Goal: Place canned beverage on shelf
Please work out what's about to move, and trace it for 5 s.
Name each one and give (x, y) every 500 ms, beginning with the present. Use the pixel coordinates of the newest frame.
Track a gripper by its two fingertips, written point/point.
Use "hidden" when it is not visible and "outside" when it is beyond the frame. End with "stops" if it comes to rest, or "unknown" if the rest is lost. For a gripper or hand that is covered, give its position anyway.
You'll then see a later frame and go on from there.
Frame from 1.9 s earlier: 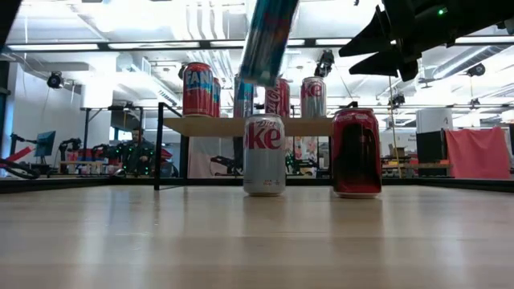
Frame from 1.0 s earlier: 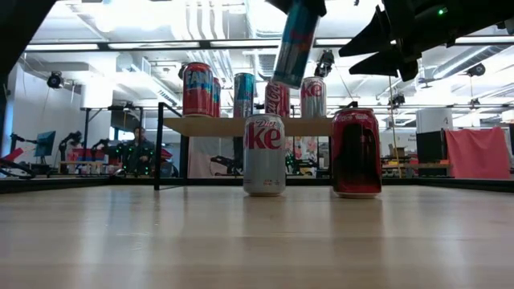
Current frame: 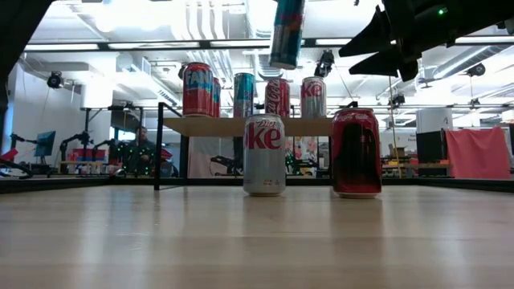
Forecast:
slim blue can: (288, 29) (265, 13) (249, 1) (243, 27) (255, 45) (264, 67) (259, 78) (246, 72) (244, 78) (242, 83) (241, 88)
robot's left gripper: (295, 5)/outside outside outside (242, 3)/outside (258, 31)/(264, 17) (268, 51)/(274, 39) (262, 61)/(269, 50) (248, 56)/(254, 44) (247, 63)/(253, 53) (245, 67)/(252, 58) (244, 73)/(251, 65)

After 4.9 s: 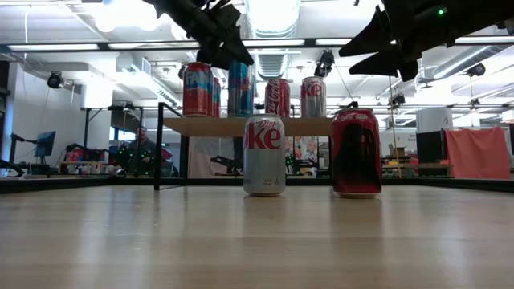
robot's left gripper: (244, 73)/(251, 65) (244, 72)/(251, 65) (243, 73)/(252, 65) (242, 74)/(251, 66) (244, 72)/(253, 63) (242, 68)/(252, 58) (244, 41)/(253, 28) (273, 23)/(281, 4) (307, 23)/outside (302, 27)/(321, 4) (280, 40)/(291, 13)

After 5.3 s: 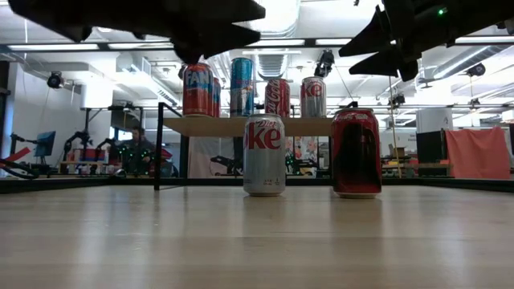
robot's left gripper: (255, 38)/(259, 17) (228, 66)/(230, 50) (230, 79)/(237, 66) (233, 87)/(239, 74) (232, 89)/(239, 75) (236, 84)/(243, 68) (246, 82)/(255, 67) (237, 99)/(245, 82) (175, 94)/(175, 79) (152, 84)/(162, 76) (134, 88)/(148, 84)
robot's right gripper: (340, 53)/(349, 68) (340, 53)/(349, 68) (340, 53)/(349, 68) (340, 53)/(349, 68) (340, 54)/(349, 69) (339, 56)/(346, 63) (338, 50)/(345, 66) (341, 52)/(348, 73) (341, 45)/(352, 58) (347, 92)/(361, 96) (342, 95)/(355, 96)

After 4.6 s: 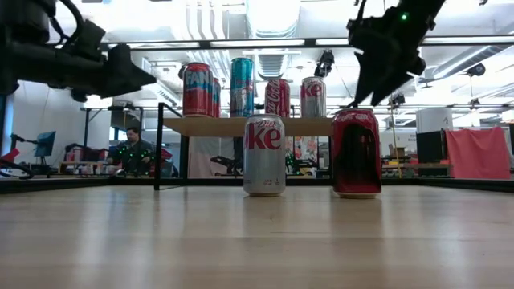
robot's left gripper: (143, 86)/(156, 80) (143, 101)/(152, 95) (146, 119)/(137, 106) (146, 123)/(137, 111) (145, 127)/(136, 115) (146, 105)/(136, 89) (141, 71)/(129, 50) (141, 64)/(129, 42) (143, 69)/(131, 48) (144, 73)/(133, 52) (145, 77)/(134, 57)
robot's right gripper: (356, 100)/(369, 103) (342, 94)/(355, 94) (374, 107)/(384, 109) (374, 112)/(378, 113) (367, 99)/(366, 104) (365, 99)/(364, 104) (353, 100)/(354, 105) (338, 96)/(345, 105) (344, 93)/(355, 104) (352, 96)/(363, 110) (352, 103)/(362, 118)

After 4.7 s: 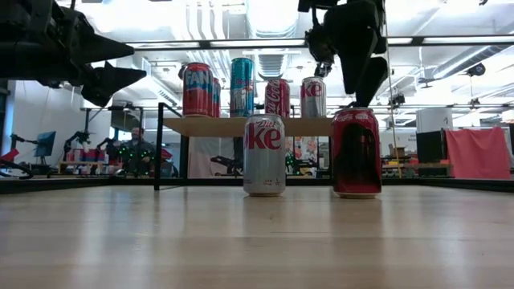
robot's left gripper: (144, 75)/(133, 54) (145, 79)/(135, 59) (146, 83)/(136, 64) (146, 87)/(136, 68) (147, 90)/(137, 72) stops
robot's right gripper: (351, 94)/(361, 111) (354, 113)/(362, 126) (342, 122)/(351, 133) (339, 120)/(349, 133) (327, 116)/(338, 131) (324, 115)/(335, 130) (322, 114)/(334, 130) (327, 118)/(337, 133) (340, 132)/(349, 141) (334, 134)/(352, 142) (335, 128)/(365, 134)

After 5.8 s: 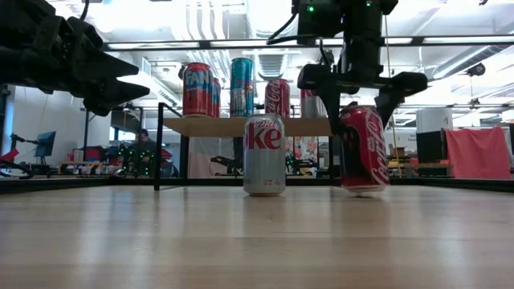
red and black Coca-Cola can: (363, 149) (362, 152) (361, 154) (360, 154) (357, 154) (354, 154) (351, 147) (347, 130) (344, 112) (333, 68) (325, 67)
robot's right gripper: (337, 133)/(373, 136) (336, 132)/(375, 136) (338, 130)/(375, 135) (349, 131)/(382, 132) (349, 128)/(381, 131) (335, 125)/(368, 129) (336, 137)/(361, 139) (332, 129)/(360, 134) (333, 91)/(361, 103) (331, 40)/(352, 49) (306, 61)/(325, 66)

